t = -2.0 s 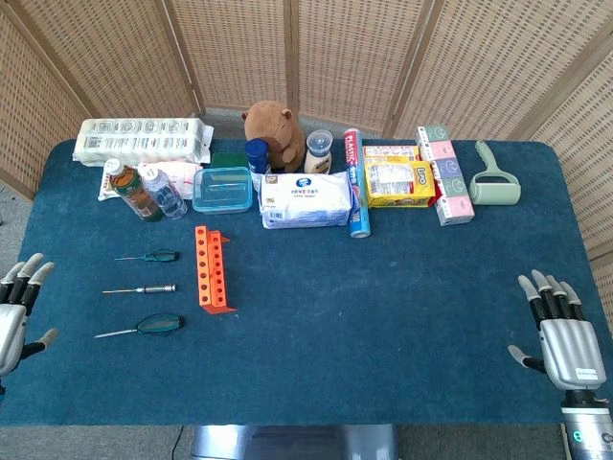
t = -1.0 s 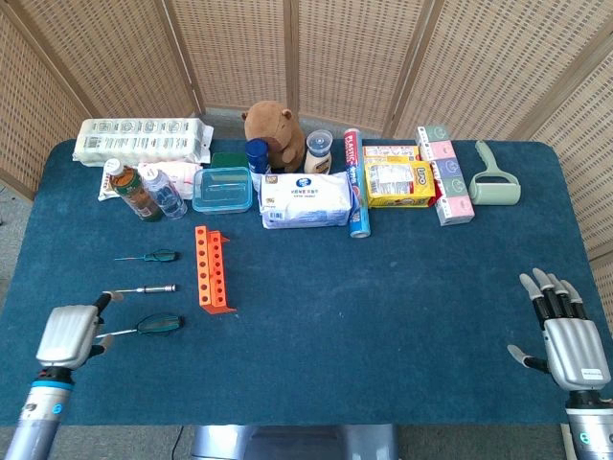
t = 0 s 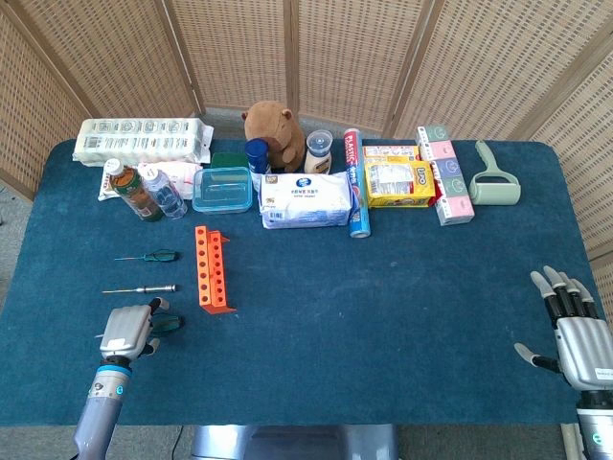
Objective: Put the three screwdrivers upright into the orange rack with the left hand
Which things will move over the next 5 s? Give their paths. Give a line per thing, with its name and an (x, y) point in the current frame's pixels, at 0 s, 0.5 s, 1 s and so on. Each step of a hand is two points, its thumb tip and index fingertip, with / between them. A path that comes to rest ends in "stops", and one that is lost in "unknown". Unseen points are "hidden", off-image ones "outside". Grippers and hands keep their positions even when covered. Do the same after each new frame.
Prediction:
large green-handled screwdriver: (153, 326) (153, 326) (152, 330) (150, 322) (143, 309) (135, 302) (146, 298) (160, 295) (165, 295) (168, 295) (175, 292)
left robot hand: (157, 340)/(168, 307) (161, 340)/(171, 308) (161, 341)/(170, 317) (154, 332)/(163, 308) (139, 320)/(146, 296) (128, 314)/(134, 290) (140, 311)/(145, 287) (154, 307)/(159, 285) (159, 306)/(166, 285) (162, 306)/(169, 284) (168, 303)/(176, 281)

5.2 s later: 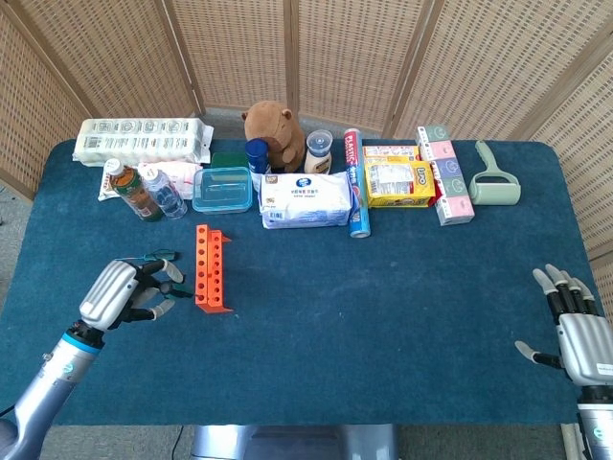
large green-handled screwdriver: (180, 291) (183, 292) (188, 290) (195, 290) (193, 293) stops
left robot hand: (172, 302)/(181, 280) (176, 303)/(185, 281) (180, 302)/(189, 277) (182, 300)/(194, 258) (158, 287)/(166, 233) (137, 286)/(145, 254) (142, 291)/(150, 275) (156, 293)/(162, 279) stops

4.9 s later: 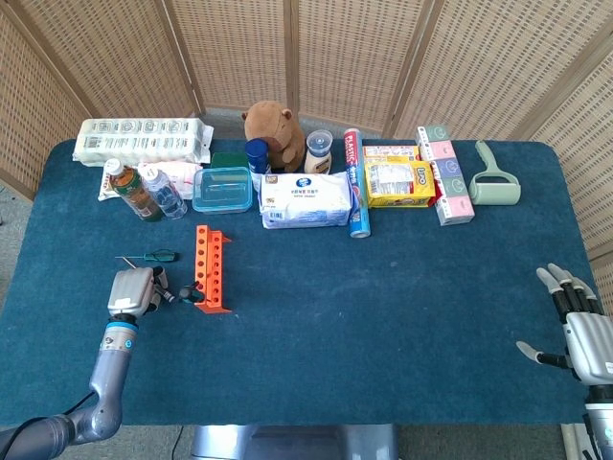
slim silver screwdriver: (156, 287) (156, 274) (137, 272) (137, 275) (151, 273) (165, 269) (177, 271) (180, 274) stops
left robot hand: (158, 295)/(166, 286) (153, 283)/(159, 271) (133, 283)/(138, 266) (131, 287)/(134, 270) (146, 283)/(148, 266) (161, 277)/(162, 260) (174, 279)/(174, 262) (178, 282)/(178, 265) (177, 279)/(176, 264) stops
right robot hand: (518, 343)/(538, 269) (517, 343)/(537, 270) (511, 345)/(527, 272) (506, 346)/(520, 274) (507, 346)/(520, 274) (507, 346)/(521, 273) stops

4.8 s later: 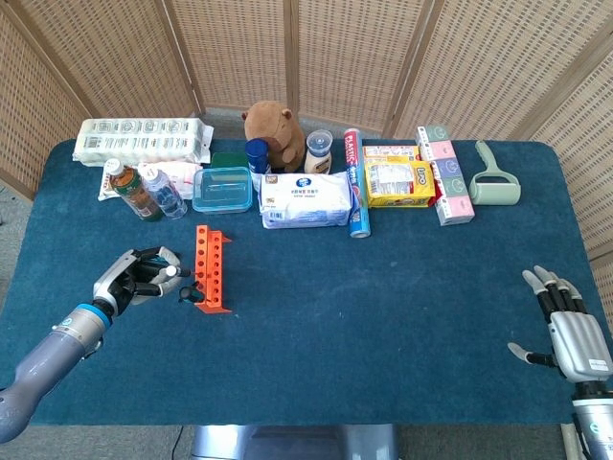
slim silver screwdriver: (180, 272) (185, 268) (189, 267) (189, 268) (199, 261) stops
left robot hand: (179, 279)/(178, 264) (184, 274)/(183, 259) (188, 272)/(187, 257) (188, 273)/(187, 259) (192, 274)/(193, 252) (195, 270)/(195, 246) (194, 278)/(194, 241) (215, 241)/(207, 231) (228, 228)/(205, 235) (239, 246)/(217, 234) (235, 251)/(216, 219)

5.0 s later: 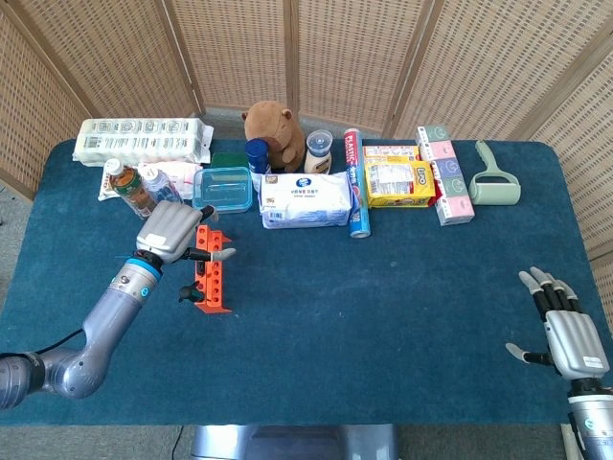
left robot hand: (235, 251)/(216, 219) (242, 259)/(224, 238) (246, 262)/(226, 241) (239, 264)/(216, 247) (232, 266)/(206, 253) (232, 267)/(205, 254) (225, 261)/(197, 249) (219, 259)/(191, 249) (222, 260)/(194, 250) stops

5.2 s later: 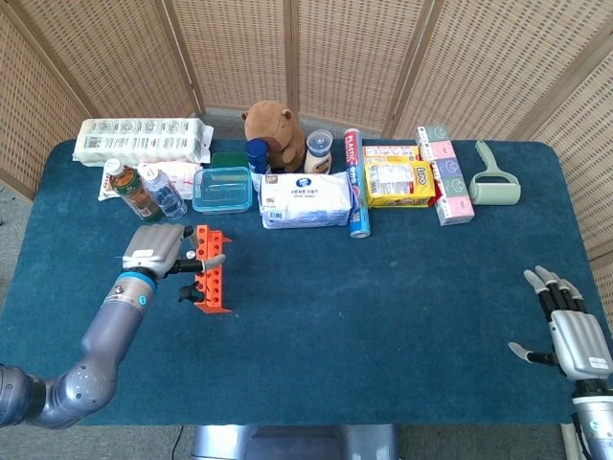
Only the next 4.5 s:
left robot hand: (224, 257)/(195, 246) (222, 262)/(193, 252) (223, 255)/(197, 242) (209, 259)/(186, 250) (210, 269)/(186, 262) (208, 263)/(185, 255) (178, 263)/(165, 237) (132, 274)/(136, 214) (117, 275)/(124, 217) (127, 271)/(132, 227)

